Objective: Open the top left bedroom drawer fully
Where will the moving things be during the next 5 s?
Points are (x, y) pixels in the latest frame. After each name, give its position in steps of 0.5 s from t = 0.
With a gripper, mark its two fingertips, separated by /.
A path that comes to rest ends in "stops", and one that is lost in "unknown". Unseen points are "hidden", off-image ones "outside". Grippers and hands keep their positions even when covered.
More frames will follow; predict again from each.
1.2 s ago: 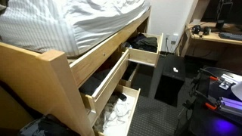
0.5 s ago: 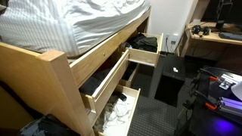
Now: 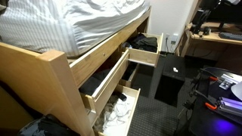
gripper: (196, 29)/(191, 31) (188, 33)/(183, 33) (178, 46)/(171, 43) (177, 42)/(168, 37) (154, 39)/(146, 29) (151, 47)/(142, 38) (138, 60)/(127, 54) (134, 60)/(124, 54) (130, 62)/(120, 56) (125, 65)/(116, 59) (124, 65)/(115, 58)

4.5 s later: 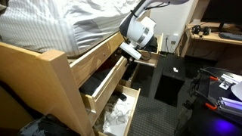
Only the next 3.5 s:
wooden drawer with colorful clothes: (100, 80) (100, 80) (100, 80) (100, 80) (105, 83) (114, 87) (121, 90) (121, 90)
gripper: (125, 65)/(116, 59) (124, 65)/(115, 58) (125, 67)/(116, 61) (125, 70)/(116, 64) (130, 74)/(120, 70) (150, 73)/(139, 70) (166, 71)/(154, 70) (173, 61)/(161, 57)

